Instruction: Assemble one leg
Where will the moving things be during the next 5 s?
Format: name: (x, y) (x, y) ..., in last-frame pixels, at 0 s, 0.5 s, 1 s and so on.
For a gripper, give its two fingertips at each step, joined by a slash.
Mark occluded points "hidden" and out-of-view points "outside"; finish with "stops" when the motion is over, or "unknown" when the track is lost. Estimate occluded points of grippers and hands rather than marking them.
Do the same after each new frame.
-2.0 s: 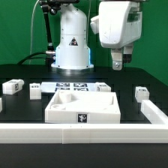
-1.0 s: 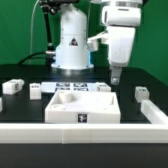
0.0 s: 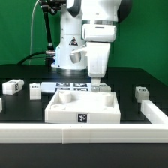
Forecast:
white square tabletop: (84, 107) (84, 107) (81, 109) (90, 111) (101, 112) (109, 113) (113, 114) (115, 114) stops
gripper: (96, 91)/(95, 86) (90, 101)/(91, 94) (91, 100)/(92, 97) (91, 99)/(91, 98) (97, 101)/(97, 100) (113, 104)/(113, 103) (115, 106)/(112, 101) (116, 108)/(111, 99) (125, 90)/(122, 84) (127, 85)/(129, 81) (123, 86)/(139, 83)

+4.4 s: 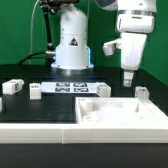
white table leg with tags: (142, 94) (142, 94) (142, 94) (142, 94) (142, 94) (142, 94) (142, 94) (142, 94) (142, 94) (141, 93) (139, 85)
gripper: (128, 86)/(128, 81) (122, 86)/(135, 83) (127, 87)/(149, 85) (132, 87)/(156, 86) (130, 87)/(154, 87) (131, 85)/(154, 86) (131, 92)/(154, 93) (131, 97)/(153, 98) (132, 97)/(149, 98) (136, 97)/(145, 98) (135, 82)/(145, 83)

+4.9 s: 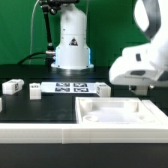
white table leg with tags: (139, 87) (141, 77) (142, 72) (144, 70) (140, 75) (140, 82) (143, 90) (149, 96) (151, 99) (152, 101) (153, 101)
gripper: (135, 90)/(145, 90) (136, 76)/(146, 76) (135, 74)/(146, 73) (139, 70)/(151, 69) (135, 72)/(148, 71) (134, 73)/(147, 72) (135, 88)/(149, 87) (141, 89)/(154, 88) (146, 98)/(160, 97) (142, 100)/(164, 98) (138, 101)/(166, 99)

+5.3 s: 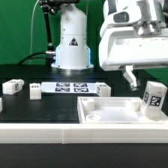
white table leg with tags: (153, 101) (153, 101) (153, 101) (153, 101) (151, 101) (150, 101) stops
gripper: (140, 89)/outside (142, 84)/outside (137, 91)/(166, 87) (139, 91)/(163, 88) (143, 91)/(158, 89) (144, 90)/(159, 90) (146, 89)/(159, 91) (139, 89)/outside (138, 92)/outside (137, 94)/(166, 91) (143, 93)/(157, 92)

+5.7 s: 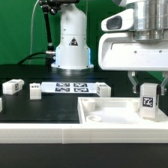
gripper: (142, 94)/(157, 94) (142, 93)/(155, 95) (134, 92)/(163, 96) (133, 93)/(166, 93) (141, 94)/outside (147, 94)/(161, 92) (143, 93)/(159, 94) (144, 93)/(157, 95) (137, 92)/(162, 96) (133, 91)/(166, 94) (136, 93)/outside

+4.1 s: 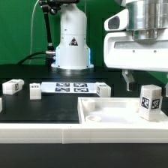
gripper: (136, 92)/(163, 96) (133, 92)/outside (135, 93)/(166, 93) (143, 93)/(158, 93) (144, 93)/(159, 95) (146, 93)/(158, 96) (139, 91)/(163, 97) (131, 92)/(166, 94) (132, 92)/(165, 93) (141, 92)/(155, 93) (142, 92)/(157, 94)

